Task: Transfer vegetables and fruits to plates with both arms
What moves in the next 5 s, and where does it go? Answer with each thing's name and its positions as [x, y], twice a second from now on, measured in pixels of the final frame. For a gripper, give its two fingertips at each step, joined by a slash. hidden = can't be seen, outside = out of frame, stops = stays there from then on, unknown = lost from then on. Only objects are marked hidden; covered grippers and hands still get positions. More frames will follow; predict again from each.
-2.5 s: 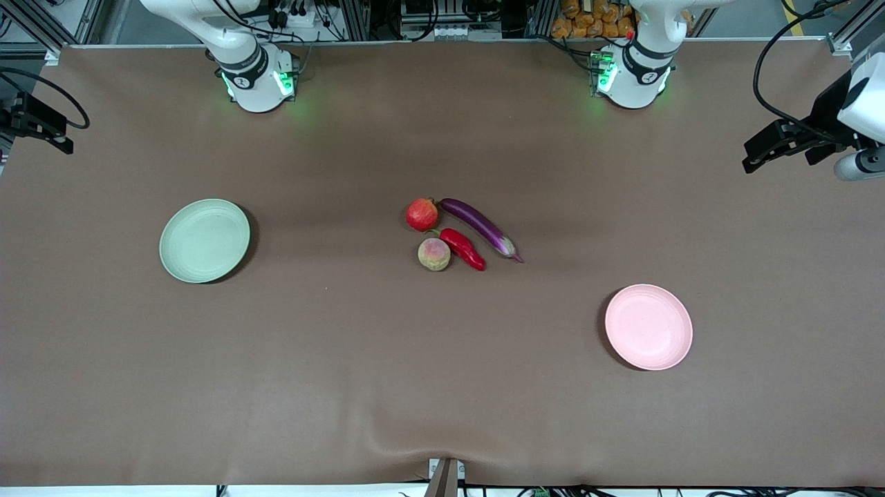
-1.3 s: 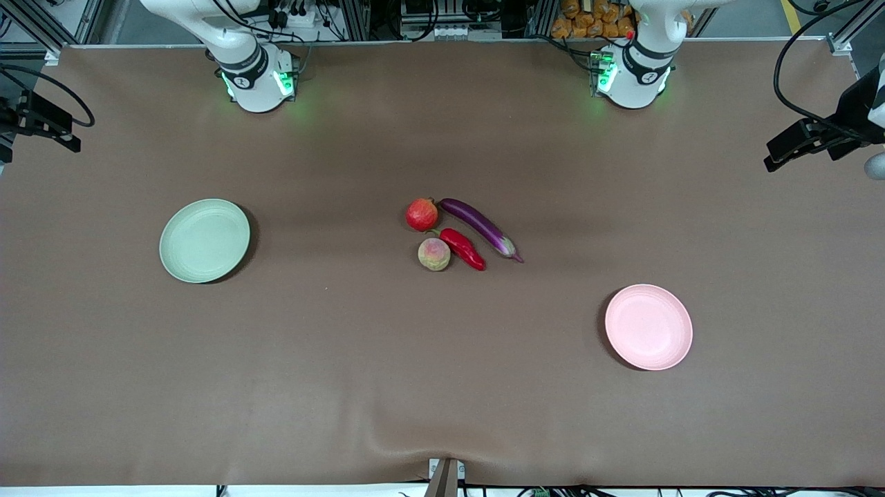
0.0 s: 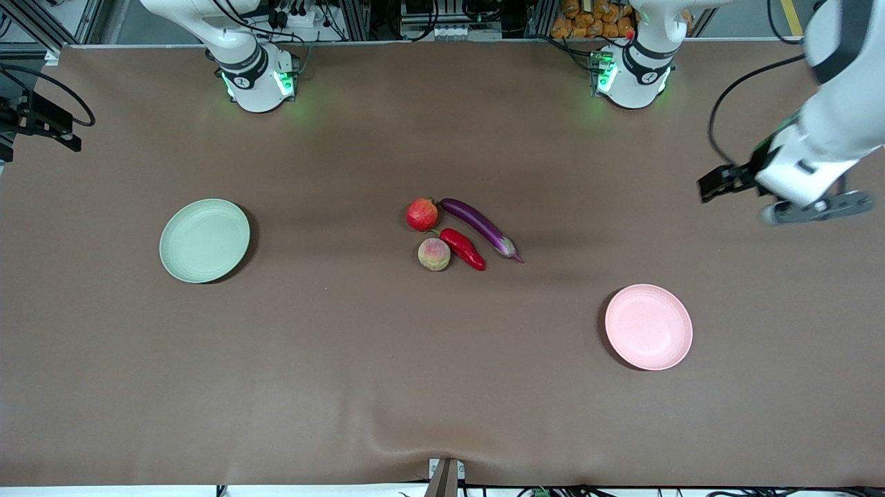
purple eggplant: [480, 228] [480, 228] [480, 228] [480, 228] [480, 228] [493, 236] [532, 259] [587, 286] [642, 313] [655, 315] [662, 315]
robot's left gripper: [702, 200]/[753, 193] [609, 229]/[652, 219] [530, 244]/[566, 229] [503, 245]/[528, 227] [490, 248]/[509, 231] [491, 250]/[500, 242] [557, 286]/[566, 276] [658, 328]/[668, 319] [659, 340]/[669, 332] [672, 341]/[687, 331] [664, 342]/[692, 323]
robot's right gripper: [15, 156]/[78, 146] [16, 156]/[78, 146] [15, 156]/[78, 146] [15, 156]/[78, 146] [14, 156]/[77, 146] [16, 158]/[78, 149] [47, 184]/[103, 175] [103, 236]/[154, 229] [248, 248]/[290, 261] [372, 253]/[404, 274] [408, 246]/[437, 268]

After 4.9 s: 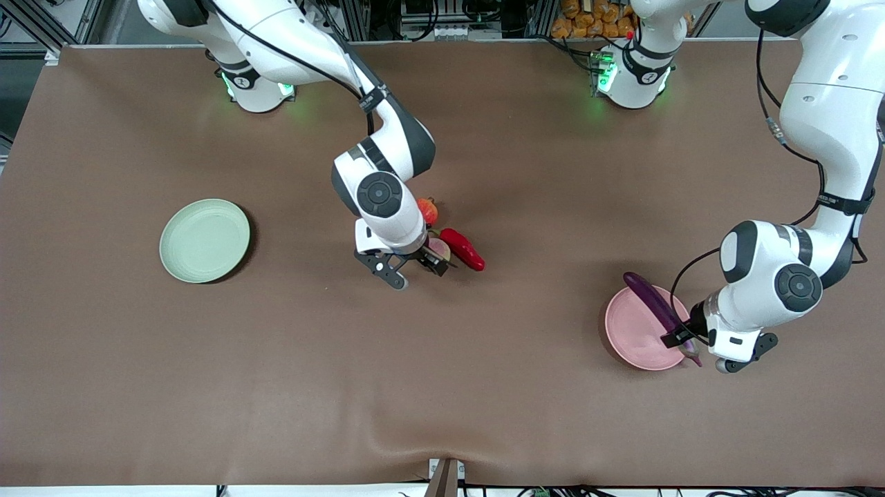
pink-green peach: [434, 254] [433, 256] [418, 258] [349, 260] [290, 251] [231, 242] [193, 233] [202, 225] [211, 223] hidden [213, 222]
red chili pepper: [462, 248] [462, 248] [462, 248] [462, 248] [462, 248] [462, 248] [462, 249] [463, 253] [540, 295] [606, 323] [629, 341]
robot's left gripper: [667, 340]/[690, 324] [654, 346]/[683, 325] [631, 332]/[662, 311] [570, 317]/[602, 296] [501, 295]/[531, 273] [469, 278]/[494, 254] [457, 267]/[478, 241] [467, 262]/[474, 253] [546, 310]/[553, 302] [611, 340]/[620, 332] [630, 355]/[638, 347]
robot's right gripper: [405, 248]/[435, 270] [418, 245]/[446, 266] [412, 247]/[435, 264] [320, 253]/[348, 269] [208, 255]/[239, 265] [177, 245]/[207, 249] [175, 230]/[202, 232] [185, 224]/[211, 226] [177, 222]/[210, 225] [246, 222]/[278, 236] [358, 224]/[384, 247]

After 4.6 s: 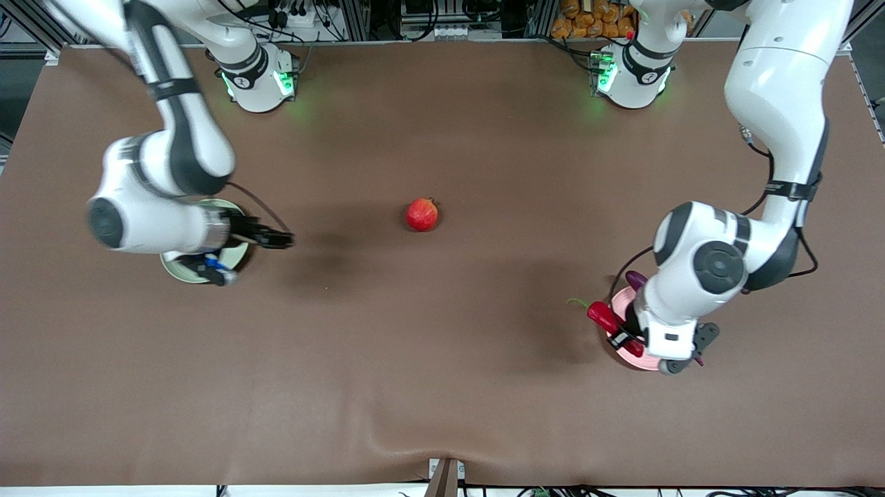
red chili pepper: [613, 326] [631, 343] [640, 353] [642, 349] [642, 341] stops
red pomegranate: [422, 214] [422, 214] [422, 214] [380, 224] [325, 238] [254, 253] [187, 266] [194, 265] stops
robot's left gripper: [615, 341]/[623, 333] [633, 358]/[641, 349] [642, 369]/[650, 361] [644, 366]/[651, 358] [640, 362]/[657, 342] [662, 344]/[692, 314] [687, 291]/[732, 268] [748, 229]/[805, 217] [758, 195]/[814, 185] [753, 168]/[809, 159] [751, 163]/[809, 158]
robot's right gripper: [260, 222]/[291, 237] [367, 223]/[393, 247] [403, 212]/[428, 236] [410, 204]/[435, 226] [375, 224]/[397, 243] [238, 248]/[266, 261] [173, 263]/[200, 269] [177, 256]/[211, 263] [149, 266]/[188, 269] [94, 230]/[142, 226] [36, 181]/[88, 177]

